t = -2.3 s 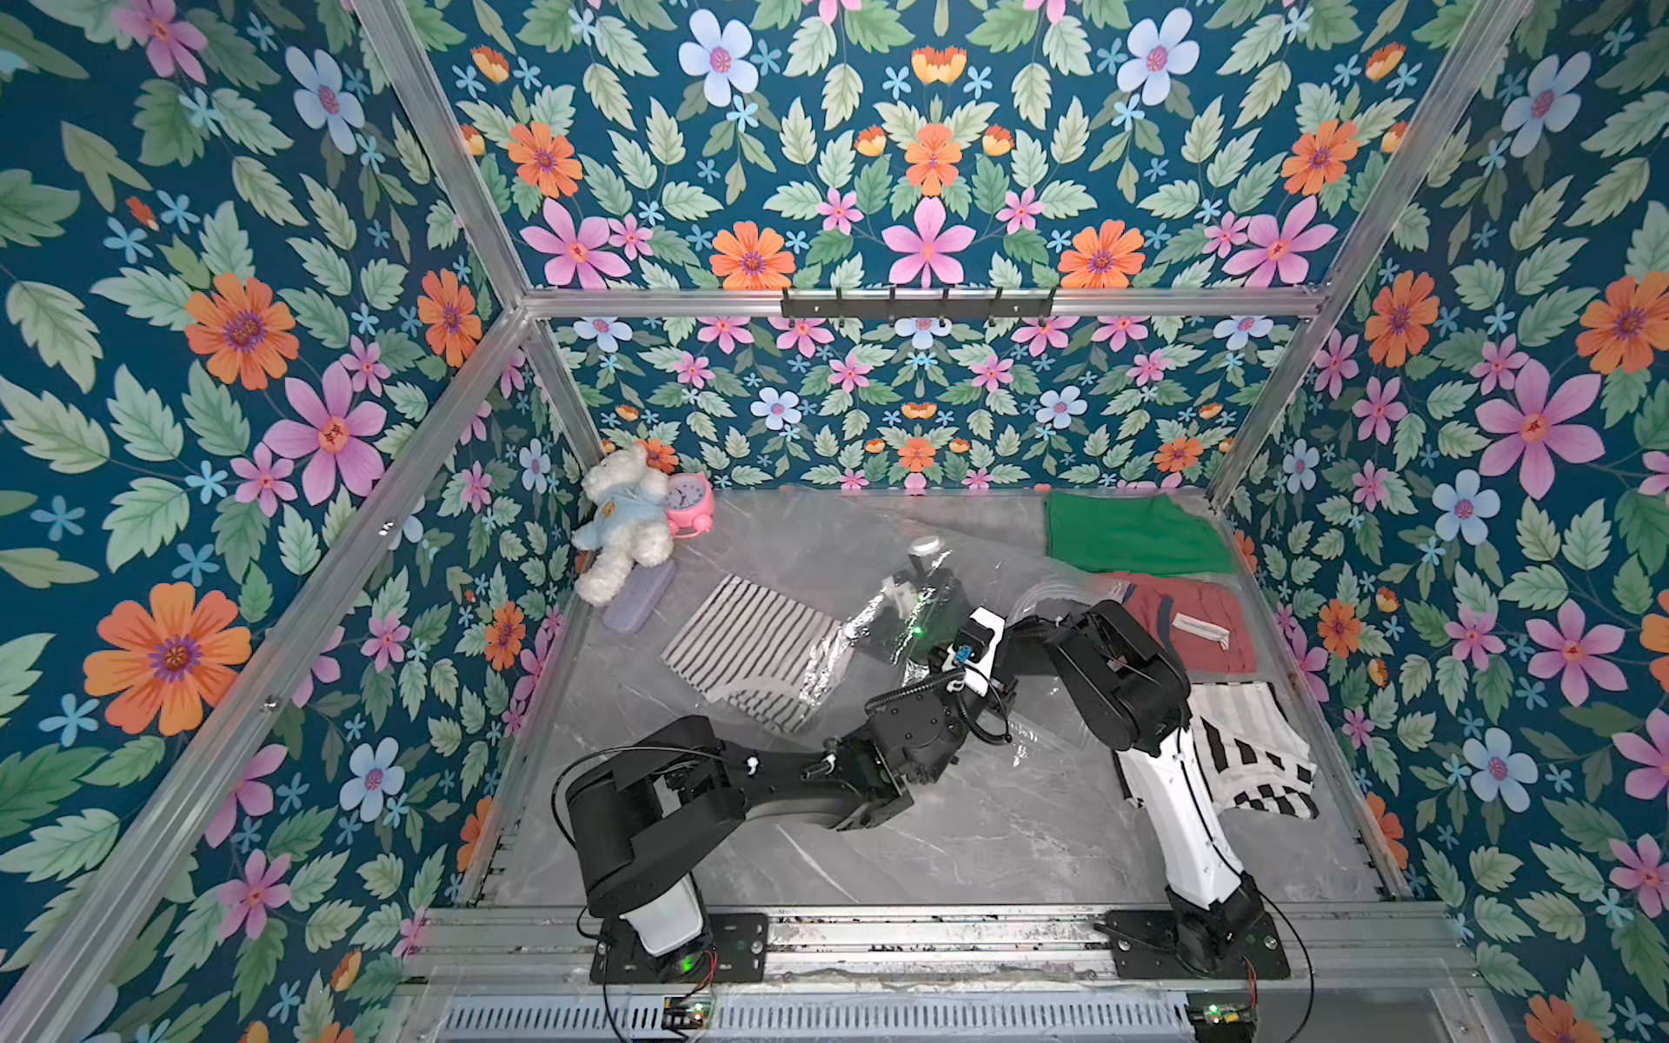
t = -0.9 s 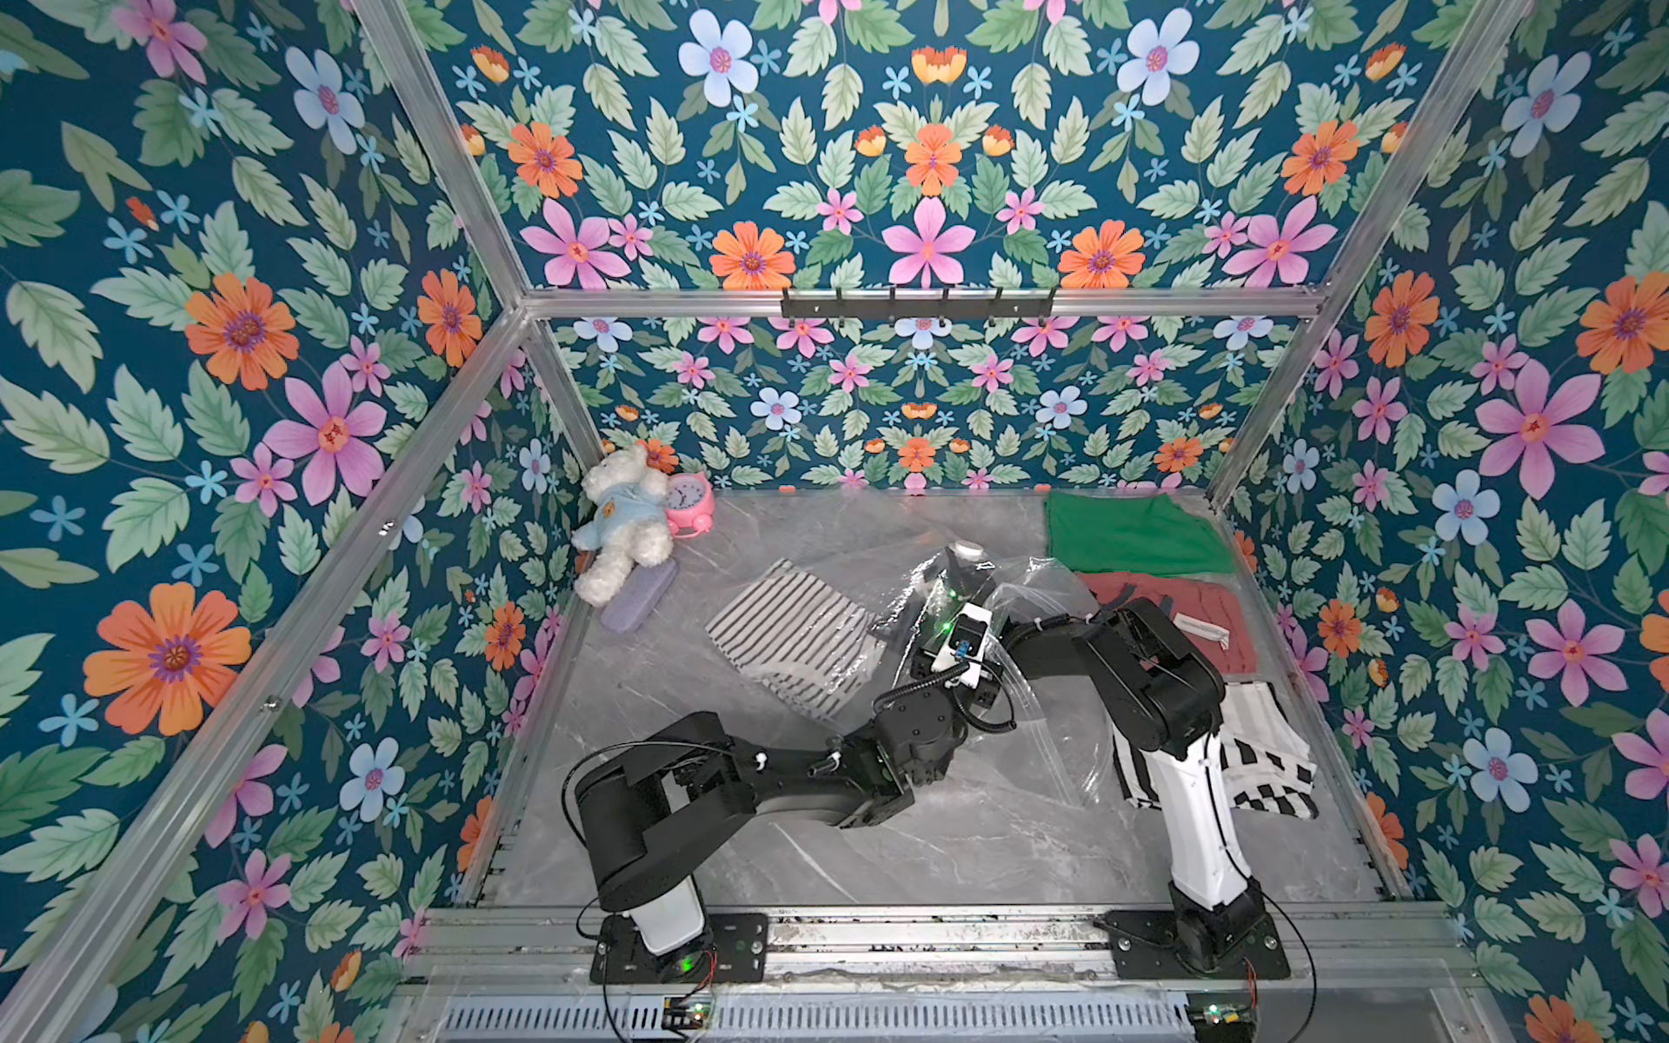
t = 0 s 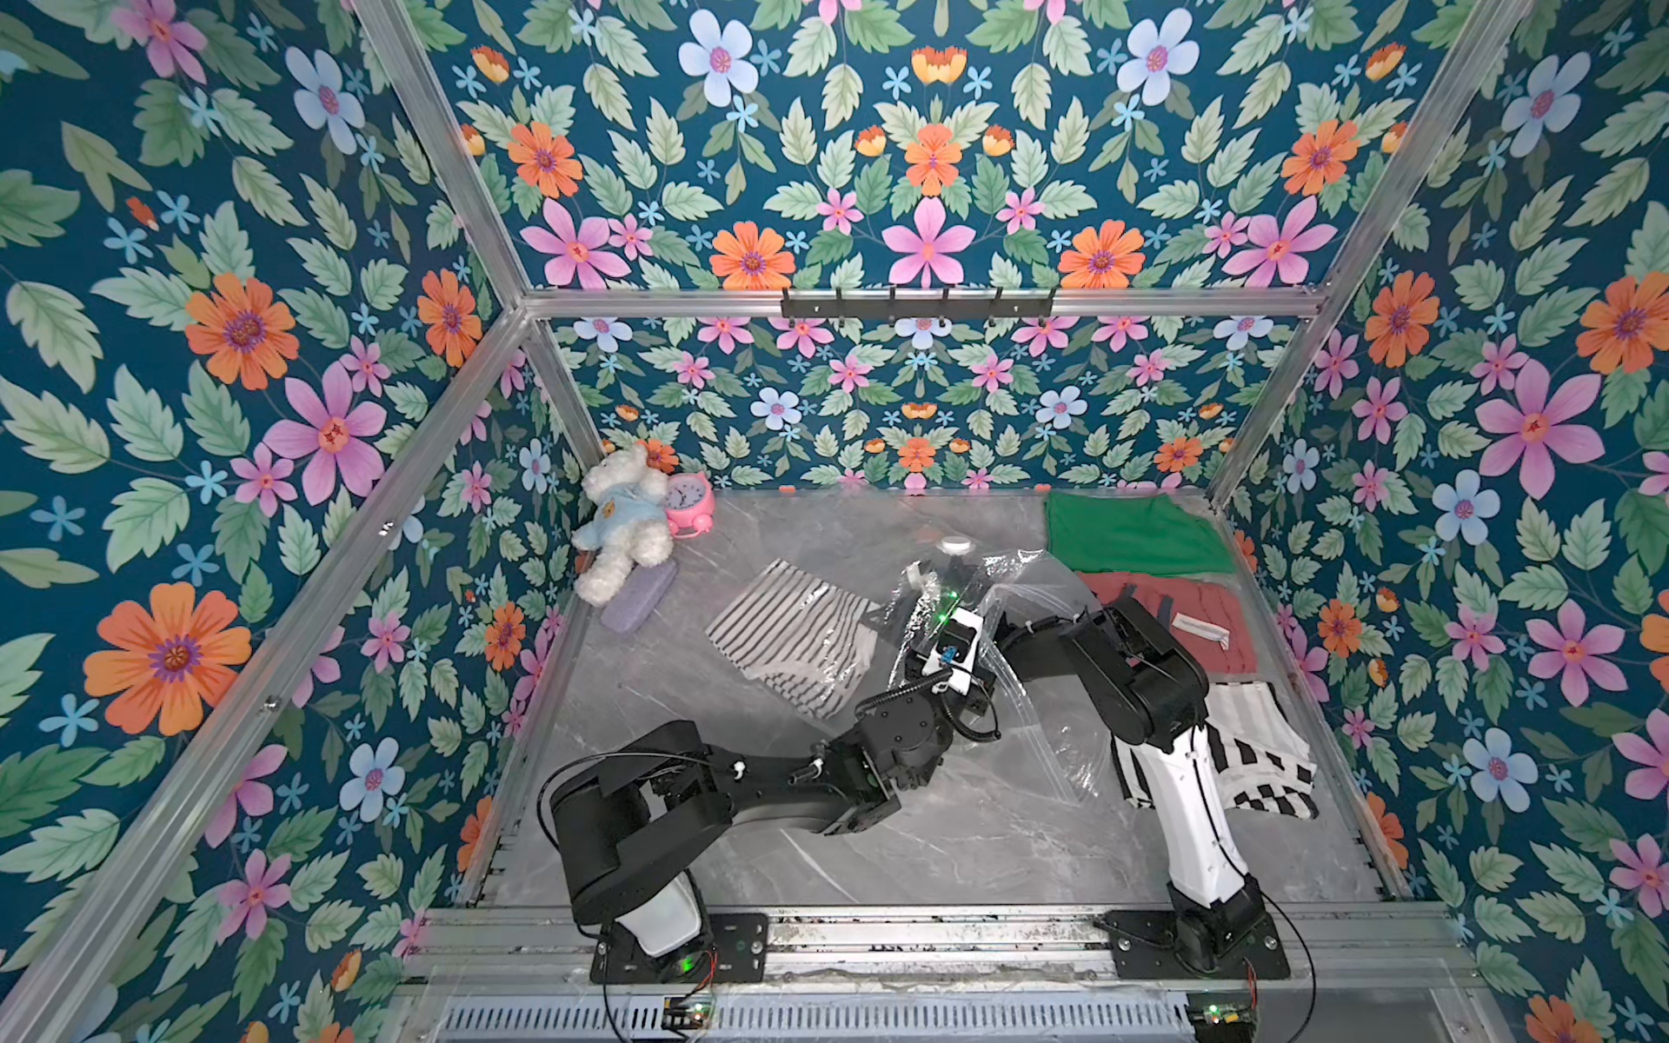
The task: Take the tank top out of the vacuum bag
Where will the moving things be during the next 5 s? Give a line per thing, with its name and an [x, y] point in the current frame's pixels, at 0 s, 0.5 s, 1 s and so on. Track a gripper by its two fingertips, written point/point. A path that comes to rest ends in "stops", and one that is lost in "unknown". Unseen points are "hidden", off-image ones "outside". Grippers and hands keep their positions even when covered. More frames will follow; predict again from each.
thin-striped tank top: [798, 636] [832, 632] [837, 639] [850, 639] [872, 636] [907, 629] [968, 626] [1012, 642] [1023, 656] stops
robot's left gripper: [979, 617]/[980, 618] [959, 616]/[960, 617] [961, 601]/[962, 601] [955, 591]/[955, 591] [944, 584]/[945, 584] [948, 591]/[949, 591] [959, 607]/[960, 607] [958, 622]/[958, 622] [964, 644]/[965, 645] stops
robot's right gripper: [863, 619]/[863, 621] [901, 614]/[902, 616] [907, 640]/[908, 641] [921, 645]/[923, 647] [940, 639]/[941, 640] [976, 618]/[978, 619] [1024, 621]/[1027, 623] [1066, 628]/[1068, 629] [1080, 644]/[1082, 646] [1069, 655]/[1084, 670] [1083, 661]/[1108, 679]

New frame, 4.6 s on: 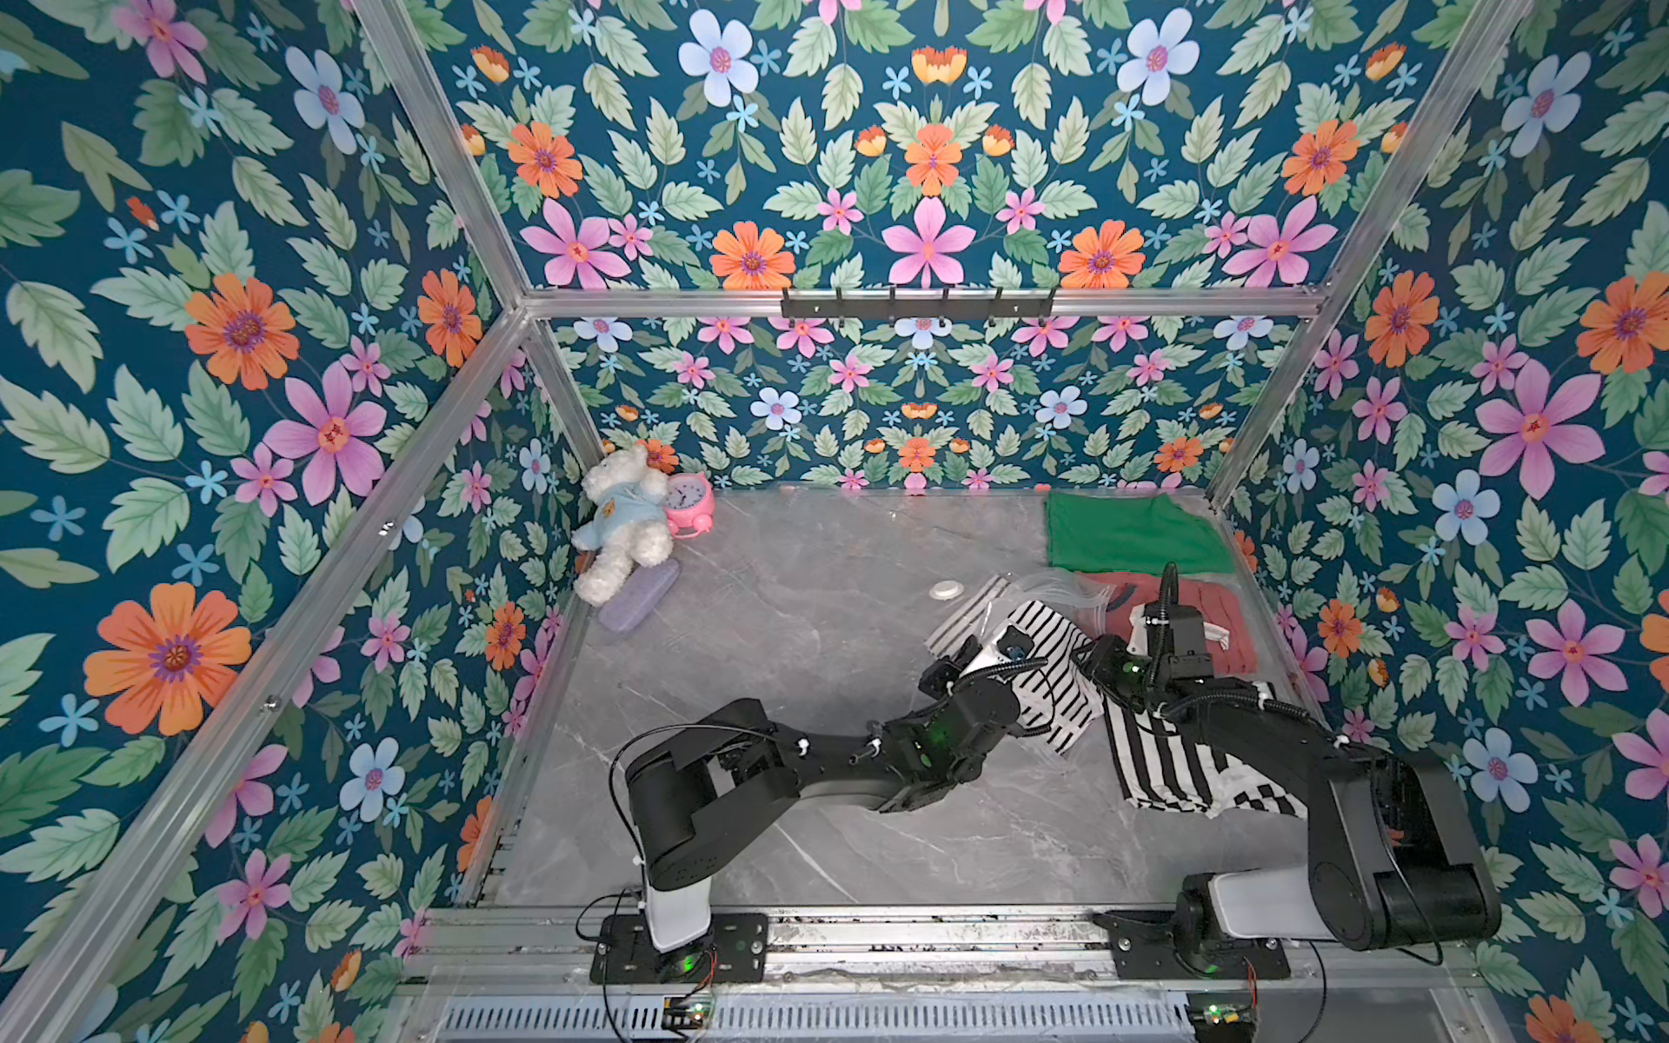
thin-striped tank top: [1025, 660] [1030, 659] [1029, 657] [1037, 657] [1060, 655] [1083, 650] [1120, 627] [1140, 580] [1090, 523] [1013, 513] [978, 529]
robot's left gripper: [971, 640]/[972, 640] [974, 638]/[974, 638] [976, 636]/[976, 637] [975, 636]/[976, 637] [973, 635]/[974, 635] [965, 622]/[980, 629] [952, 587]/[976, 599] [968, 560]/[986, 567] [995, 651]/[1004, 658] [1011, 672]/[1022, 684] [904, 600]/[925, 610]
robot's right gripper: [1071, 655]/[1090, 672] [1081, 667]/[1107, 686] [1085, 678]/[1089, 681] [1085, 658]/[1087, 660] [1105, 640]/[1107, 642] [1118, 617]/[1119, 619] [1148, 595]/[1150, 597] [1190, 495]/[1192, 497] [1126, 441]/[1127, 443] [1029, 442]/[1030, 444] [939, 455]/[940, 456]

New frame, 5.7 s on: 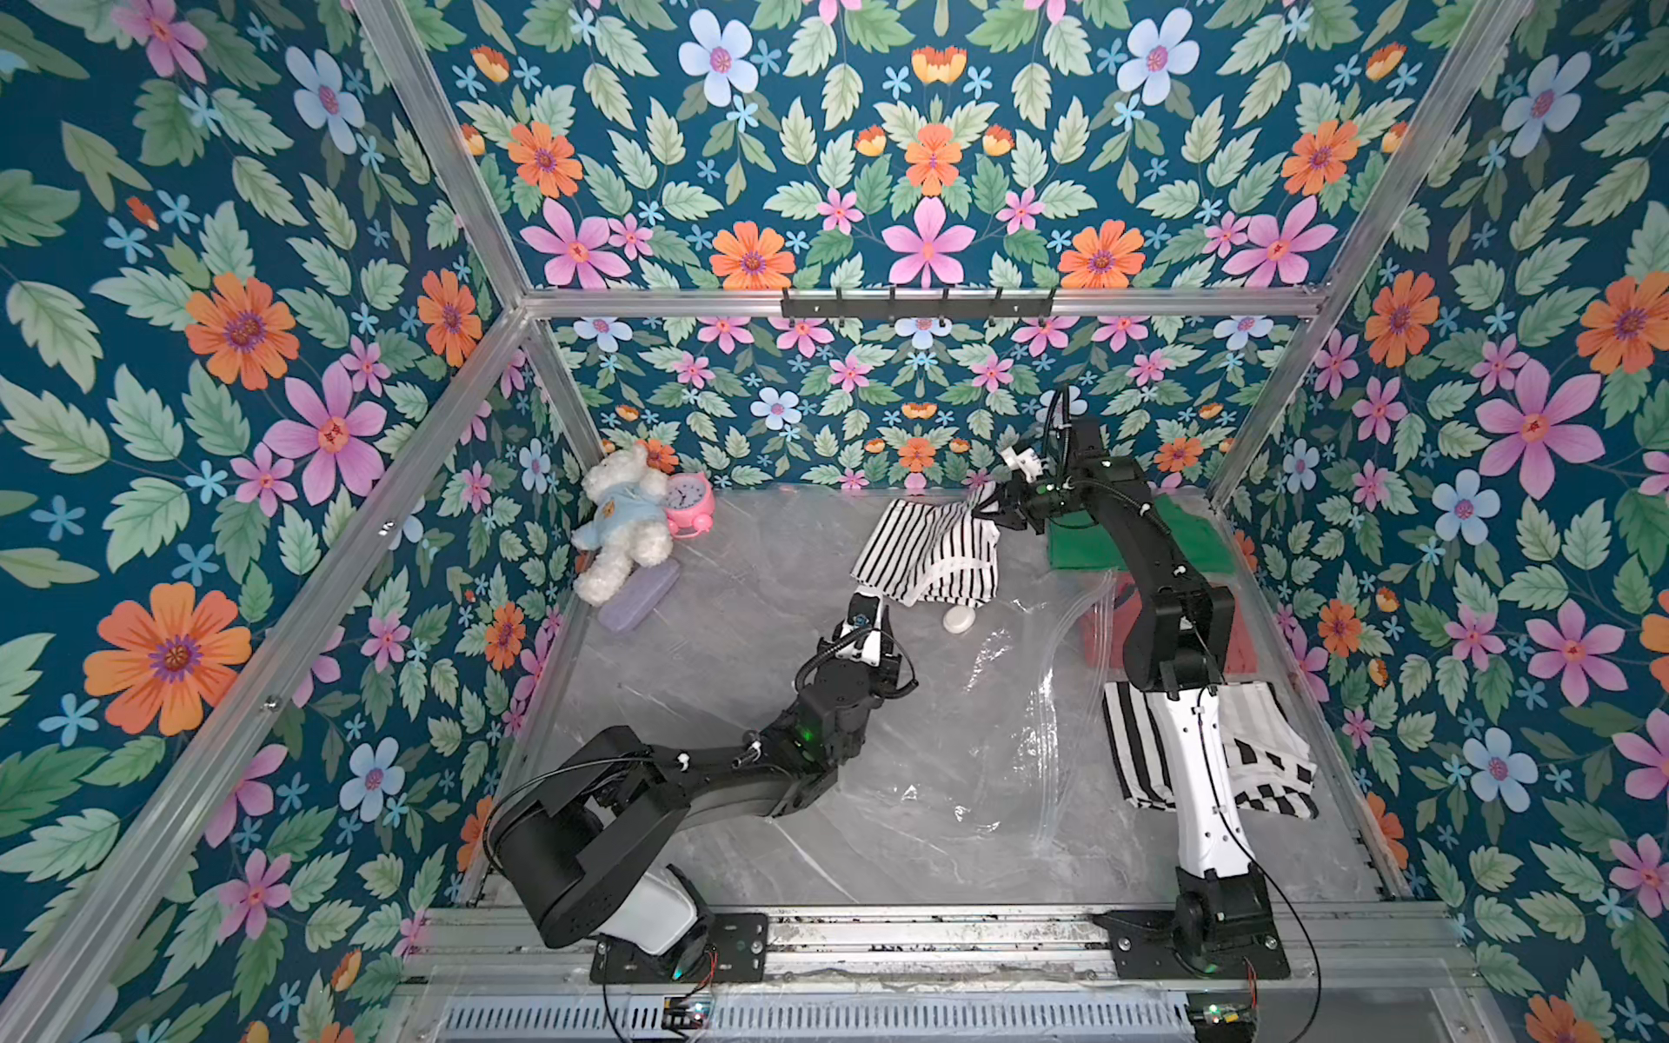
robot's left gripper: [865, 605]/[885, 610] [868, 603]/[888, 607] [863, 602]/[884, 607] [836, 563]/[864, 565] [790, 571]/[822, 569] [784, 606]/[813, 604] [772, 626]/[802, 623] [657, 651]/[722, 632] [633, 680]/[697, 659] [620, 679]/[687, 654] [621, 689]/[688, 665]
robot's right gripper: [972, 513]/[973, 514] [1005, 534]/[1007, 535] [1010, 516]/[1022, 519] [1015, 493]/[1045, 498] [1021, 556]/[1048, 564] [1067, 667]/[1089, 678] [1073, 674]/[1100, 690] [1125, 651]/[1186, 668] [1146, 654]/[1212, 674] stops

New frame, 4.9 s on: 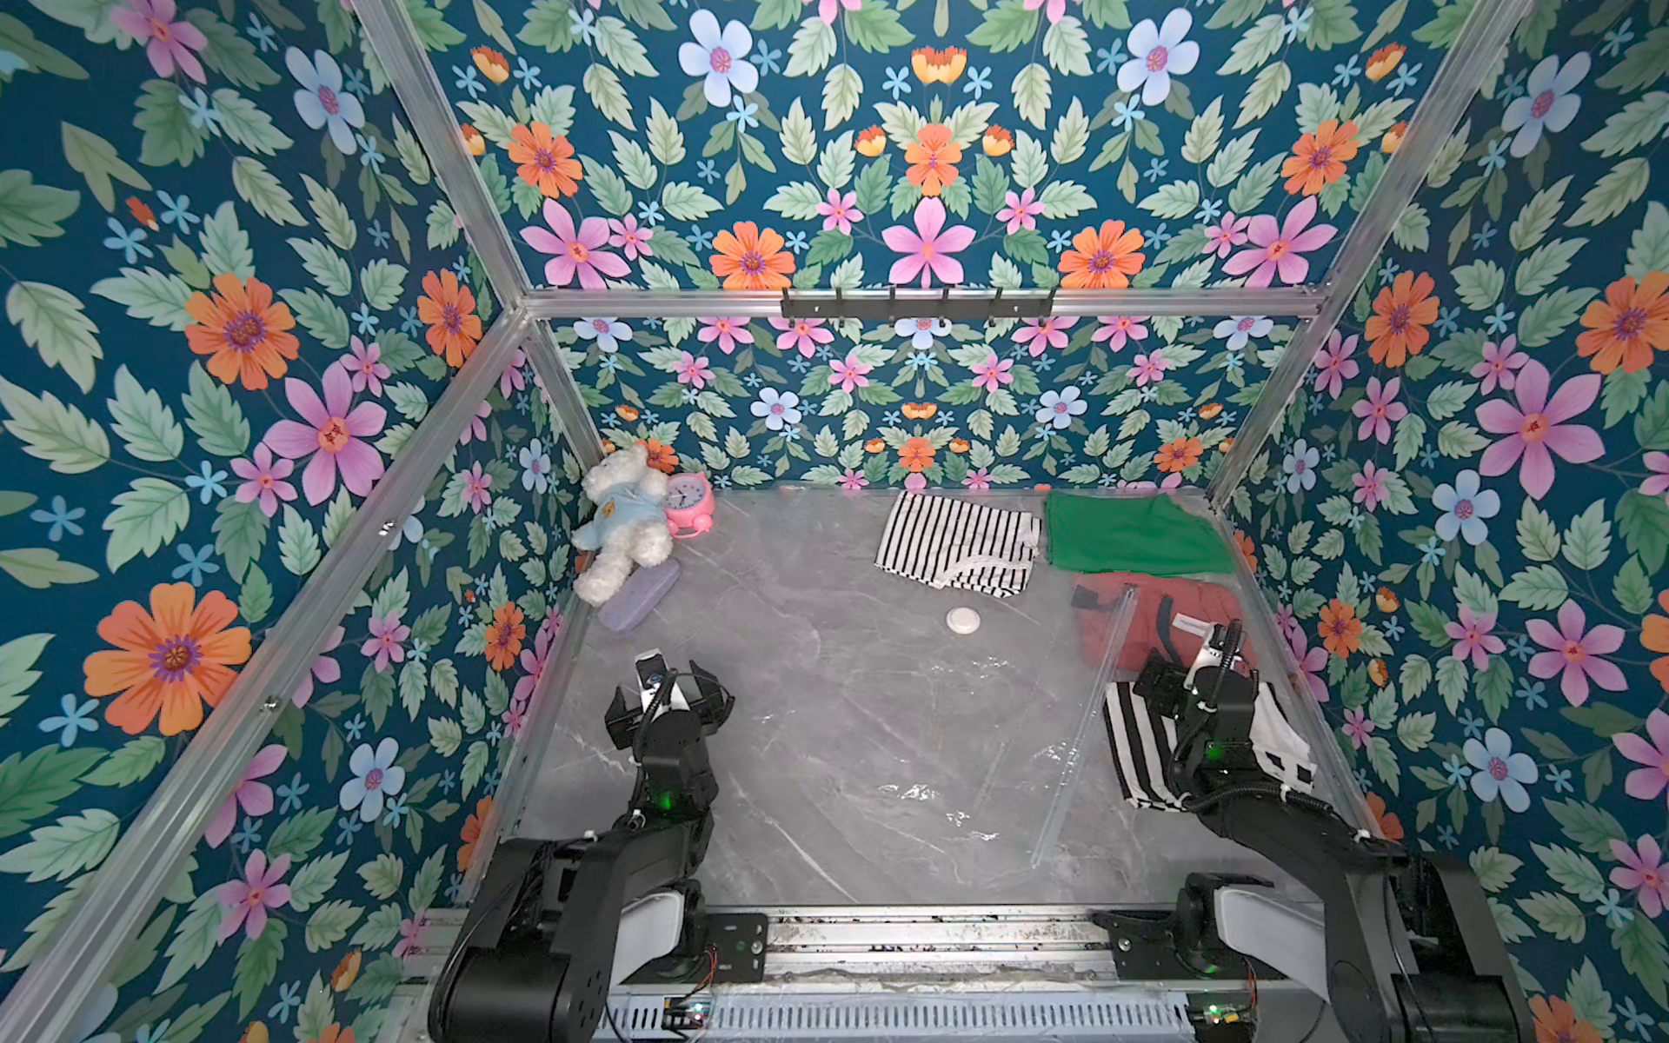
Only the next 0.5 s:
robot's left gripper: [620, 692]/[687, 668] [650, 665]/[715, 653]
robot's right gripper: [1152, 654]/[1218, 674] [1124, 643]/[1183, 654]

